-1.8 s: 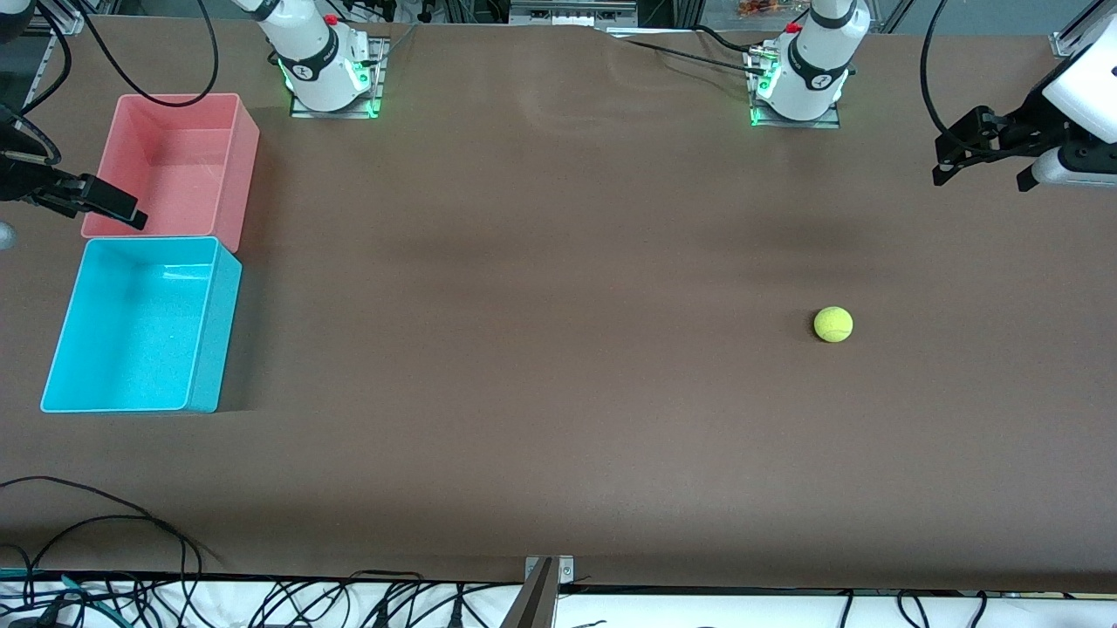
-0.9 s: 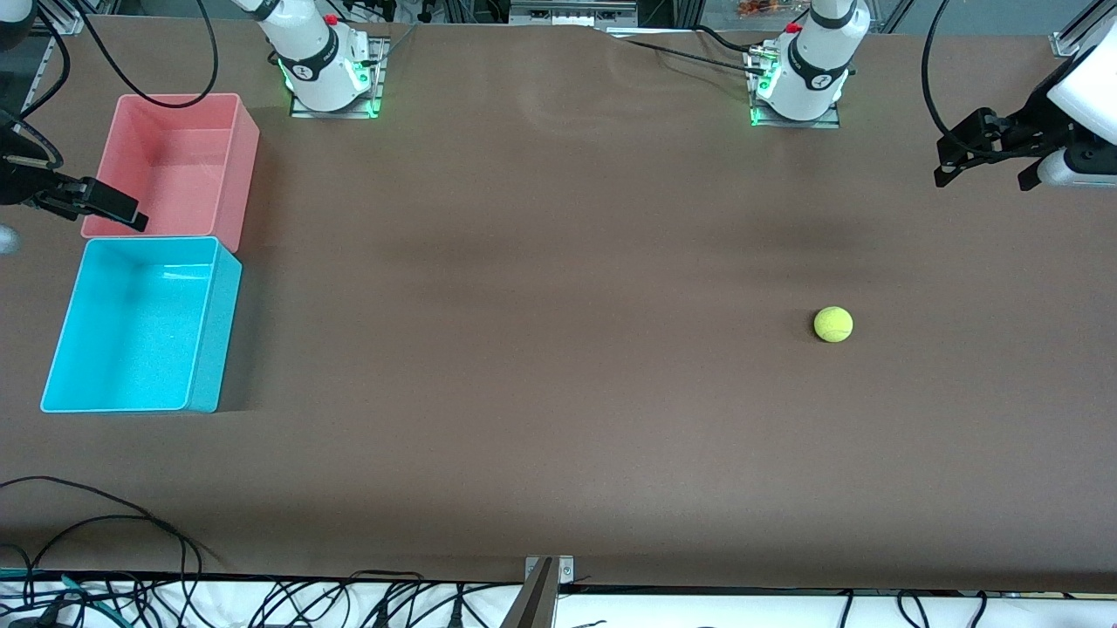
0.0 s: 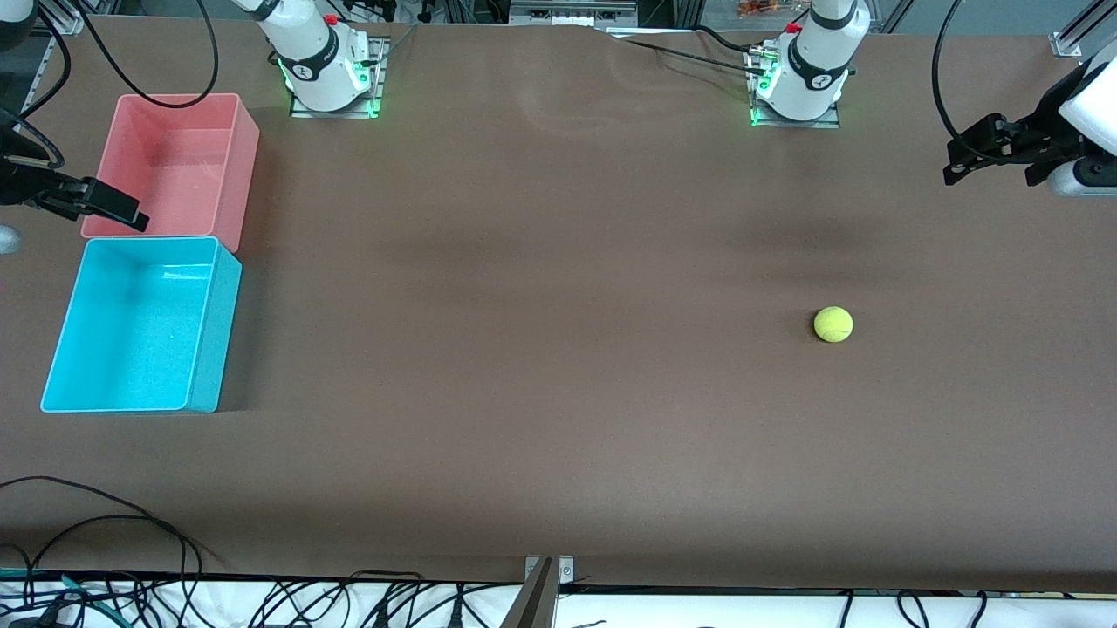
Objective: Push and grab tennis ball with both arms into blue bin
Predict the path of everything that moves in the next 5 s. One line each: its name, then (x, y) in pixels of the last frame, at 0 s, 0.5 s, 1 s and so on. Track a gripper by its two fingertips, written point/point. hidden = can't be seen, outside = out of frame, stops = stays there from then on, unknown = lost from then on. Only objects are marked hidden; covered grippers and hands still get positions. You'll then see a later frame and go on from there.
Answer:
robot's left gripper: (949, 176)/(1023, 178) (947, 176)/(1021, 178) (925, 171)/(999, 177) (919, 169)/(994, 176) (918, 169)/(993, 176) (919, 170)/(994, 176) (920, 170)/(995, 176) (919, 170)/(994, 176) (921, 170)/(996, 176) (922, 173)/(997, 178) (908, 185)/(980, 191)

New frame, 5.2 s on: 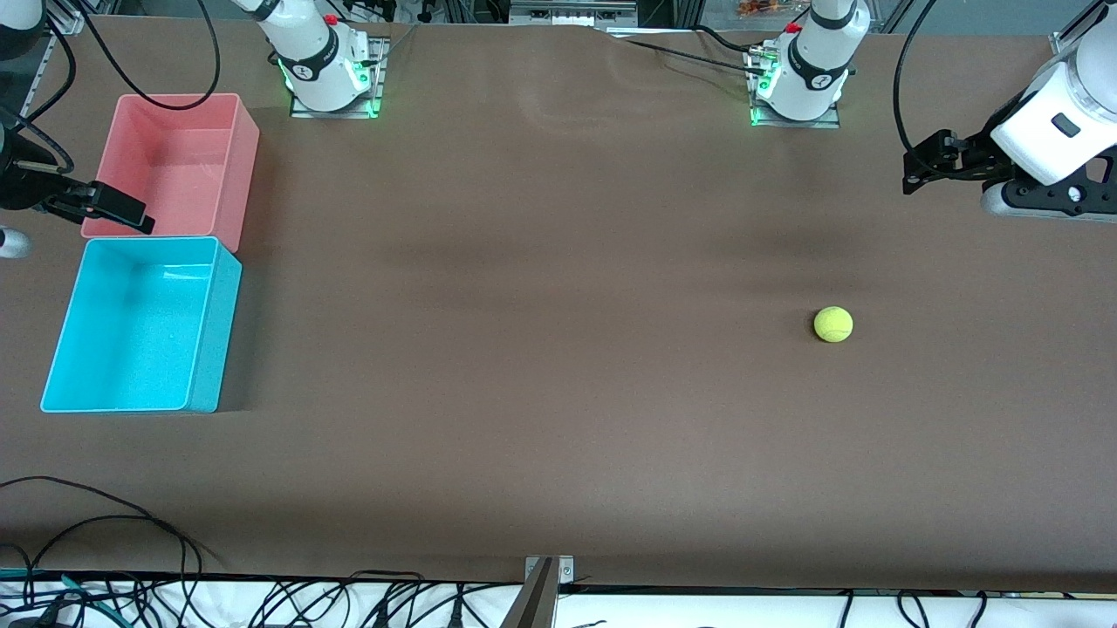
robot's left gripper: (908, 185)/(980, 191) (885, 224)/(951, 227) (885, 223)/(951, 227) (864, 261)/(924, 264) (850, 290)/(904, 291) (832, 299)/(883, 300) (821, 312)/(870, 313) (812, 317)/(859, 317) (806, 320)/(853, 321) stops

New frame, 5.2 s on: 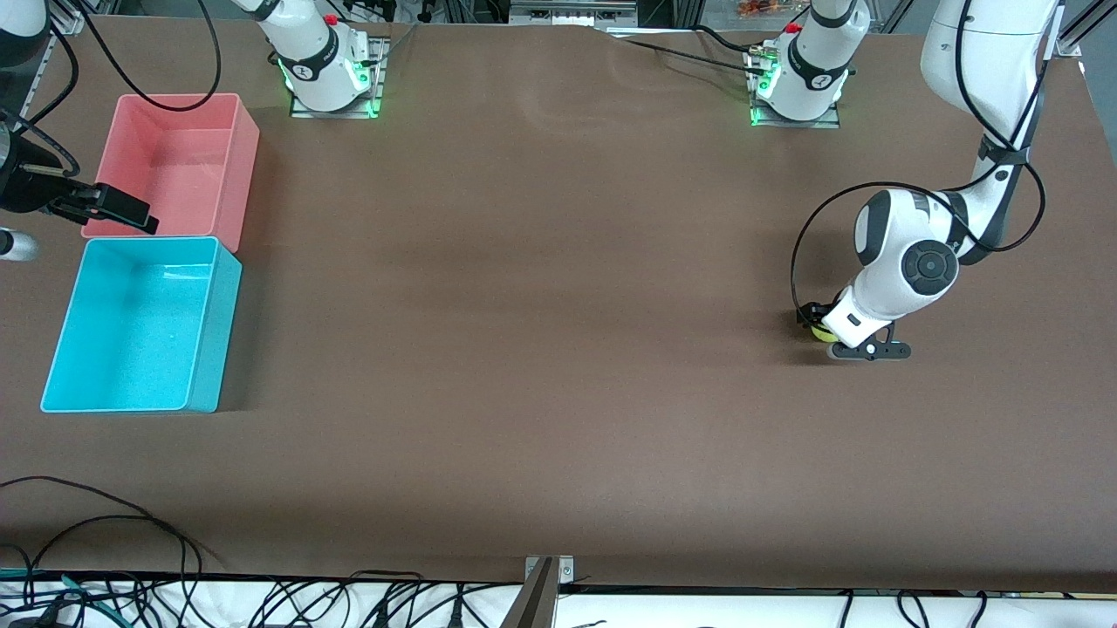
yellow tennis ball: (829, 324) (829, 324) (829, 324) (829, 324) (829, 324) (829, 324) (829, 324) (829, 324) (798, 327) (717, 335) (621, 348)
robot's left gripper: (804, 321)/(850, 322) (811, 310)/(855, 311) (832, 300)/(852, 302) (841, 308)/(841, 308) (855, 318)/(855, 318) (879, 332)/(879, 332) (867, 333)/(867, 333) (864, 329)/(864, 330) (834, 329)/(834, 329) (792, 335)/(792, 335) (799, 335)/(799, 336)

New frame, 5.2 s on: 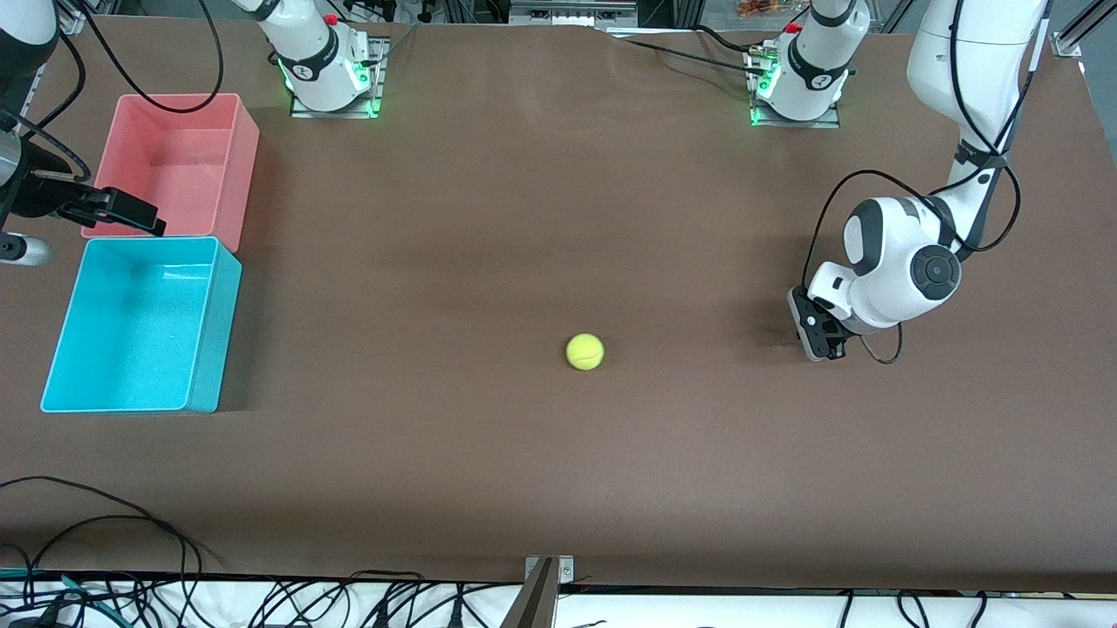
yellow tennis ball: (585, 352) (512, 365) (449, 377) (413, 385) (377, 393) (350, 399) stops
robot's left gripper: (801, 334)/(801, 336) (817, 320)/(828, 348) (835, 293)/(859, 338) (874, 250)/(905, 297) (949, 208)/(992, 257) (918, 165)/(986, 196) (926, 141)/(999, 154) (934, 146)/(1006, 154) stops
robot's right gripper: (97, 222)/(159, 230) (110, 241)/(171, 243) (164, 288)/(218, 290) (245, 340)/(289, 341) (286, 388)/(328, 392) (315, 403)/(358, 402) (318, 413)/(364, 403) (323, 412)/(369, 401) (333, 409)/(378, 396) (340, 404)/(377, 392) (344, 402)/(375, 392)

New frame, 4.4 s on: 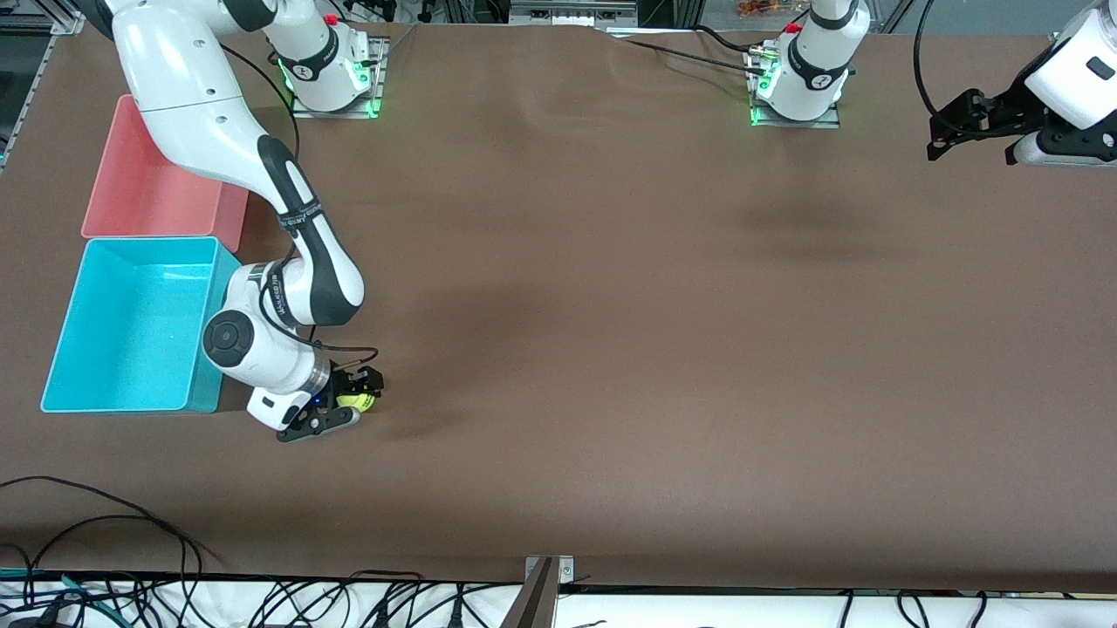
yellow tennis ball: (354, 396) (351, 396) (321, 390) (242, 355) (172, 324) (163, 317) (155, 310) (146, 301) (152, 300) stops
robot's right gripper: (337, 406)/(377, 393) (344, 403)/(375, 393) (310, 397)/(341, 387) (224, 359)/(257, 352) (164, 326)/(196, 321) (153, 319)/(182, 313) (150, 314)/(179, 308) (139, 304)/(167, 298) (135, 303)/(172, 294) (128, 303)/(170, 292) (93, 301)/(140, 288)

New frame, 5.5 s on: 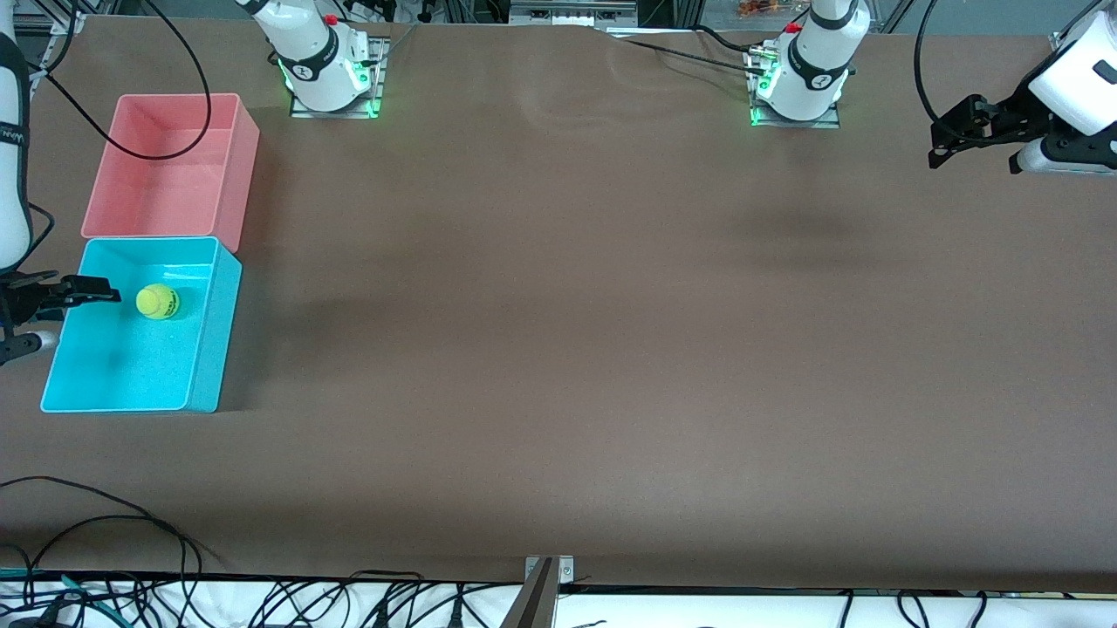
robot's right gripper: (65, 314)/(117, 297) (60, 337)/(119, 311) (76, 322)/(141, 296) (50, 277)/(117, 261) (55, 235)/(120, 227) (72, 212)/(143, 202) (78, 200)/(146, 196) (69, 212)/(138, 212) stops

